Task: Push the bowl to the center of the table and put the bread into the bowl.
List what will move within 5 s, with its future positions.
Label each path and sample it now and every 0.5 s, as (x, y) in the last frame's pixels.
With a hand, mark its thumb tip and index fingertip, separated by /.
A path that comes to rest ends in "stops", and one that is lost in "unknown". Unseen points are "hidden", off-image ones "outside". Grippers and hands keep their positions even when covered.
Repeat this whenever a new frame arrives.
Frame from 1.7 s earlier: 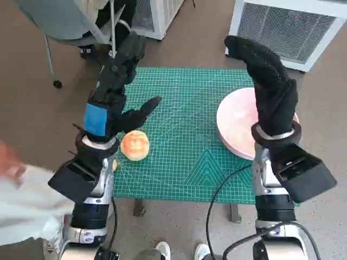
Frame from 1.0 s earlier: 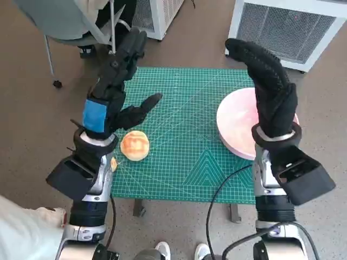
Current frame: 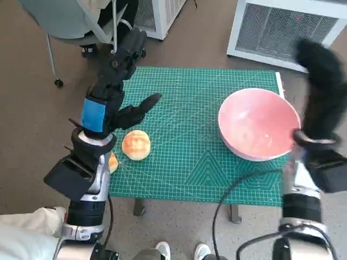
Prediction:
pink bowl: (258, 123) (258, 123) (258, 123) (245, 123) (232, 123) (215, 122) (201, 122) stops
left robot hand: (160, 94)/(144, 32) (159, 95)/(142, 33) (157, 95)/(140, 34) (154, 96)/(137, 35) (151, 96)/(134, 36) (146, 97)/(128, 38) (141, 100)/(123, 41) (121, 109)/(111, 55) (96, 119)/(98, 71) (81, 132)/(93, 89) (80, 149)/(102, 110)
right robot hand: (344, 84)/(299, 43) (345, 101)/(315, 68) (345, 118)/(332, 94) (325, 110)/(307, 95) (304, 103)/(283, 96) (284, 91)/(263, 87) (269, 88)/(248, 85) (273, 77)/(241, 67) (280, 64)/(236, 44) (283, 61)/(229, 34) (278, 74)/(220, 44)

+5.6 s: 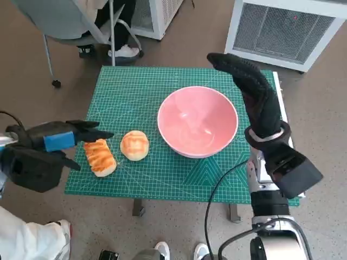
long striped bread: (100, 155) (100, 155) (101, 153) (100, 150) (97, 133) (109, 109) (147, 108) (184, 108) (194, 118) (196, 132) (196, 131)
left robot hand: (80, 168)/(113, 135) (82, 172)/(114, 141) (86, 170)/(117, 142) (90, 165)/(118, 144) (85, 149)/(111, 129) (94, 126)/(122, 104) (132, 123)/(161, 104) (170, 119)/(201, 104) (176, 123)/(209, 97) (174, 129)/(208, 87) (148, 136)/(177, 93)
right robot hand: (273, 90)/(209, 56) (273, 91)/(210, 57) (274, 91)/(211, 58) (273, 93)/(211, 60) (274, 94)/(213, 61) (276, 94)/(216, 61) (280, 93)/(220, 61) (284, 92)/(224, 60) (287, 93)/(226, 61) stops

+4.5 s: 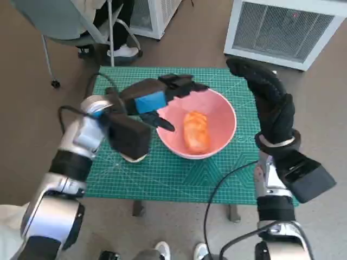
round bread bun: (135, 145) (135, 145) (135, 145) (135, 145) (135, 145) (135, 145) (138, 142) (155, 124) (172, 106) (187, 96) (188, 115)
left robot hand: (174, 129)/(208, 87) (148, 136)/(177, 93) (122, 142)/(146, 100) (122, 151)/(145, 112) (128, 158)/(150, 122) (131, 159)/(152, 127) (134, 156)/(155, 128) (151, 139)/(173, 111) (167, 122)/(191, 95) (181, 112)/(207, 85) (186, 123)/(215, 88)

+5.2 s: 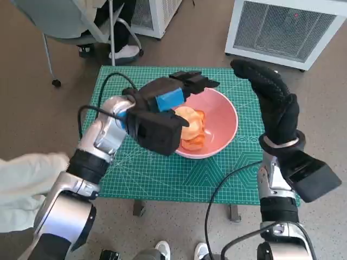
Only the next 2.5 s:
round bread bun: (187, 123) (175, 127) stops
left robot hand: (188, 125)/(219, 84) (192, 118)/(213, 63) (184, 95)/(175, 32) (171, 86)/(154, 19) (164, 88)/(151, 23) (163, 89)/(150, 24)
right robot hand: (294, 95)/(232, 63) (298, 94)/(236, 61) (303, 80)/(237, 42) (305, 70)/(232, 27) (300, 68)/(227, 24) (300, 68)/(227, 23)

